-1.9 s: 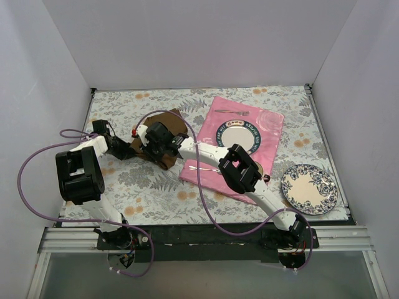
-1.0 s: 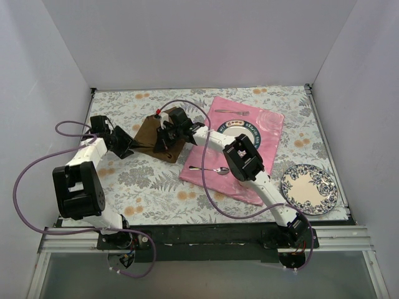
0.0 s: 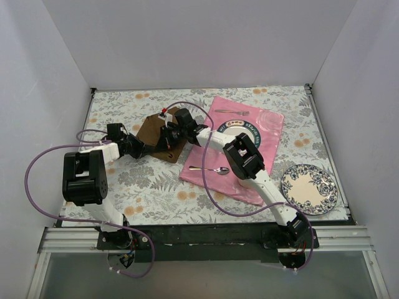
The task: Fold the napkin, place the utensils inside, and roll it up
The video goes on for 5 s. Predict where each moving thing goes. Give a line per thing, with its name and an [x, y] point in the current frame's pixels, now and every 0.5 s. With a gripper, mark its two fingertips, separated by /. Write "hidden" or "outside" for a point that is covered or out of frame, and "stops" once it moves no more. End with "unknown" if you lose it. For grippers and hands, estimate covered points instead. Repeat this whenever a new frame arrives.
robot's right gripper: [155, 151]/[155, 151] [155, 151]/[155, 151] [155, 151]/[155, 151] [155, 151]/[155, 151] [159, 148]/[166, 143] [161, 162]/[169, 152] [168, 157]/[170, 155] [172, 156]/[172, 156] [165, 150]/[171, 144] [156, 155]/[158, 153] [158, 156]/[160, 155]

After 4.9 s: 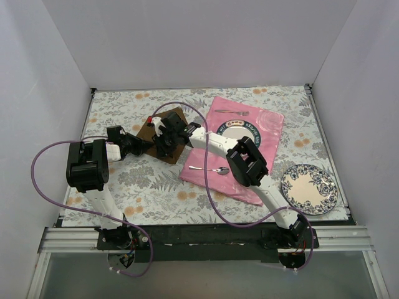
robot's left gripper: [152, 144]/[152, 143] [152, 144]/[152, 143] [149, 143]/[152, 138] [134, 146]/[137, 139] [139, 148]/[140, 145] [142, 142]/[143, 141] [145, 140]/[145, 138] [139, 140]/[145, 130] [149, 152]/[152, 144] [153, 145]/[155, 141] [158, 134]/[158, 132]

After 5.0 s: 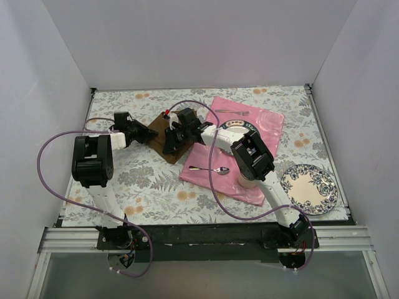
brown cloth napkin: [171, 136] [161, 135] [159, 135] [158, 136] [158, 136] [158, 135] [158, 135] [158, 135] [158, 136] [157, 146] [159, 151]
robot's left gripper: [158, 134]/[158, 132] [152, 147]/[152, 146] [149, 141]/[151, 137] [155, 146]/[156, 145] [155, 151]/[156, 150] [156, 151]/[156, 150] [156, 150]/[157, 149] [156, 150]/[156, 149] [153, 150]/[154, 149] [136, 150]/[144, 138] [145, 179]/[150, 165]
robot's right gripper: [164, 152]/[165, 152] [165, 154]/[166, 154] [165, 154]/[166, 153] [165, 154]/[166, 153] [166, 154]/[167, 153] [171, 153]/[175, 144] [164, 160]/[166, 145] [164, 157]/[165, 149] [164, 155]/[164, 155] [159, 167]/[160, 167] [159, 172]/[159, 172]

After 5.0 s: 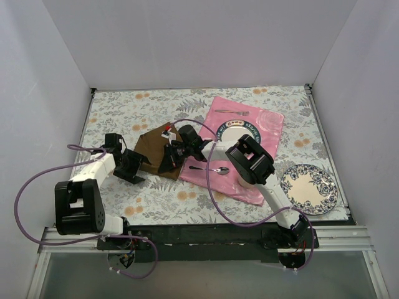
robot's left gripper: [145, 179]/[150, 165] [146, 174]/[149, 167] [147, 169]/[148, 168] [146, 171]/[147, 169] [146, 171]/[147, 169] [146, 171]/[147, 170] [136, 170]/[145, 156] [132, 164]/[139, 154] [142, 155]/[143, 154] [136, 156]/[137, 156] [126, 152]/[134, 145]
robot's right gripper: [159, 172]/[159, 172] [159, 172]/[159, 172] [156, 172]/[158, 171] [155, 177]/[162, 165] [153, 179]/[156, 168] [155, 174]/[155, 172] [153, 173]/[153, 173] [154, 176]/[154, 176] stops

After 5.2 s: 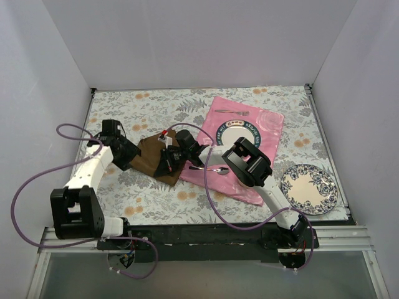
robot's left gripper: [132, 165]/[139, 156] [148, 172]/[151, 163] [149, 173]/[150, 171] [150, 172]/[151, 170] [151, 171]/[152, 169] [151, 171]/[152, 169] [142, 169]/[149, 160] [132, 174]/[144, 159] [139, 174]/[148, 162] [143, 167]/[145, 165] [143, 167]/[145, 165]
robot's right gripper: [155, 176]/[155, 176] [155, 176]/[155, 176] [155, 176]/[155, 176] [157, 173]/[162, 167] [157, 180]/[162, 167] [158, 177]/[161, 170] [156, 173]/[156, 173] [155, 177]/[155, 177] [155, 175]/[155, 175] [155, 176]/[156, 176] [155, 178]/[163, 167]

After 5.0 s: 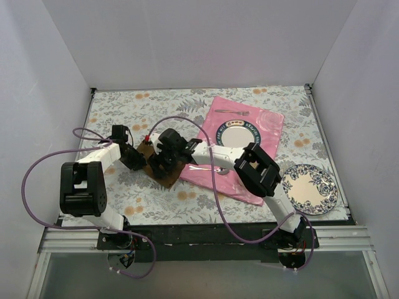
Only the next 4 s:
robot's left gripper: [143, 167]/[145, 165] [144, 168]/[146, 165] [143, 168]/[145, 165] [131, 165]/[141, 155] [135, 175]/[145, 164] [141, 170]/[149, 158] [147, 164]/[148, 161] stops
robot's right gripper: [155, 178]/[163, 167] [152, 183]/[158, 169] [155, 174]/[156, 173] [152, 173]/[153, 172] [153, 172]/[153, 172] [153, 172]/[153, 172] [153, 172]/[154, 172] [149, 177]/[157, 166] [155, 173]/[159, 165]

